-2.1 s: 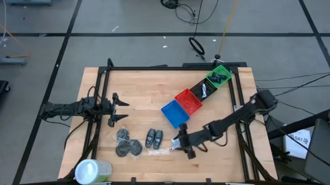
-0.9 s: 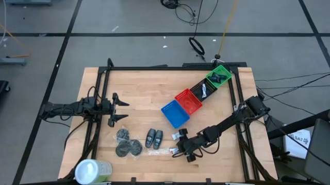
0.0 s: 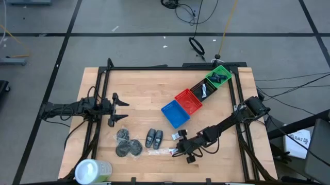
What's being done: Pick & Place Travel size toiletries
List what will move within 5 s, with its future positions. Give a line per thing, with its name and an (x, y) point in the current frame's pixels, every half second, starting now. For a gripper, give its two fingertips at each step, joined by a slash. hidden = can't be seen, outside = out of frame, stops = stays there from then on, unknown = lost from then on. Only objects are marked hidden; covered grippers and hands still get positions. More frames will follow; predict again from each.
small white toothpaste tube: (177, 151) (176, 151) (180, 145) (184, 138) (188, 125) (191, 112) (191, 102) (194, 95) (197, 91) (199, 90) (201, 88)
robot's right gripper: (176, 151)/(175, 148) (175, 150)/(175, 148) (178, 147)/(178, 145) (184, 140)/(184, 138) (188, 127)/(188, 125) (189, 113)/(189, 112) (189, 103)/(189, 101) (191, 95)/(192, 94) (196, 90)/(197, 89) (200, 88)/(201, 87) (200, 88)/(201, 87)

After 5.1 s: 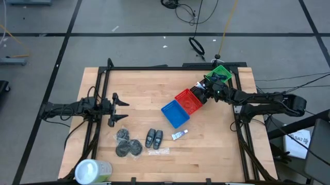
robot's right gripper: (200, 88)/(201, 87) (200, 89)/(202, 87) (197, 90)/(200, 88) (190, 101)/(191, 97) (187, 117)/(186, 113) (187, 133)/(186, 128) (181, 137)/(180, 130) (181, 142)/(180, 134) (181, 140)/(180, 133) (181, 136)/(180, 129) (186, 150)/(184, 143)

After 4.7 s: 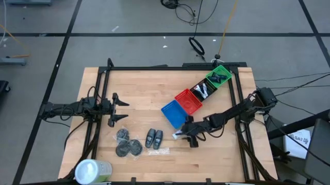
small white toothpaste tube: (180, 134) (183, 140) (183, 140) (183, 141) stops
robot's right gripper: (182, 140)/(181, 133) (186, 151)/(183, 144) (183, 145)/(181, 138) (183, 145)/(181, 136) (183, 145)/(182, 137) (186, 145)/(184, 138) (188, 143)/(187, 138) (188, 143)/(187, 139) (188, 143)/(187, 139) (184, 143)/(183, 139) (182, 147)/(180, 143)

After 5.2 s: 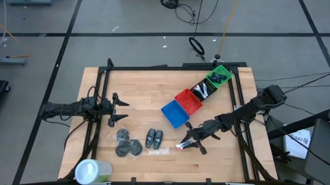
small white toothpaste tube: (184, 144) (182, 132) (183, 119) (188, 106) (192, 92) (200, 88) (206, 86) (209, 84) (208, 86) (207, 87) hidden
robot's right gripper: (182, 148)/(180, 144) (180, 138)/(179, 134) (176, 122)/(176, 118) (175, 107)/(176, 104) (185, 92)/(187, 89) (202, 87)/(205, 85) (203, 85)/(206, 83) (206, 83)/(209, 82) (204, 84)/(207, 82) stops

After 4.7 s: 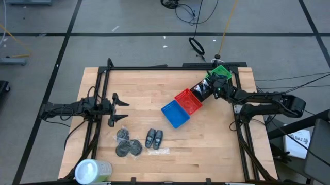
robot's left gripper: (130, 105)/(129, 115) (130, 105)/(129, 115) (130, 105)/(129, 115) (130, 105)/(129, 115) (129, 104)/(127, 113) (132, 107)/(131, 114) (140, 121)/(141, 129) (149, 135)/(151, 145) (147, 131)/(153, 138) (141, 122)/(147, 129) (145, 118)/(147, 127)
robot's right gripper: (204, 84)/(207, 82) (197, 84)/(201, 81) (188, 109)/(187, 103) (193, 128)/(191, 123) (204, 126)/(202, 122) (202, 125)/(200, 122) (201, 123)/(200, 120) (199, 119)/(198, 116) stops

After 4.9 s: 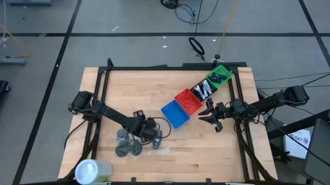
small dark gray bottle: (150, 138) (150, 136) (149, 135) (149, 135) (149, 134) hidden (160, 121) (167, 114) (175, 103) (175, 107) (174, 107)
robot's left gripper: (144, 119)/(147, 128) (152, 121)/(153, 131) (150, 123)/(150, 132) (150, 124)/(150, 131) (151, 125)/(151, 132) (152, 124)/(152, 130) (159, 119)/(159, 126) (171, 107)/(171, 115) (178, 98)/(178, 106) (178, 103)/(177, 110) (177, 102)/(176, 109)
robot's right gripper: (199, 119)/(198, 116) (199, 119)/(198, 117) (199, 119)/(198, 117) (199, 119)/(198, 117) (199, 119)/(198, 117) (199, 119)/(198, 117) (199, 120)/(198, 117) (199, 120)/(198, 117) (199, 120)/(198, 117) (191, 110)/(191, 107) (178, 116)/(178, 103)

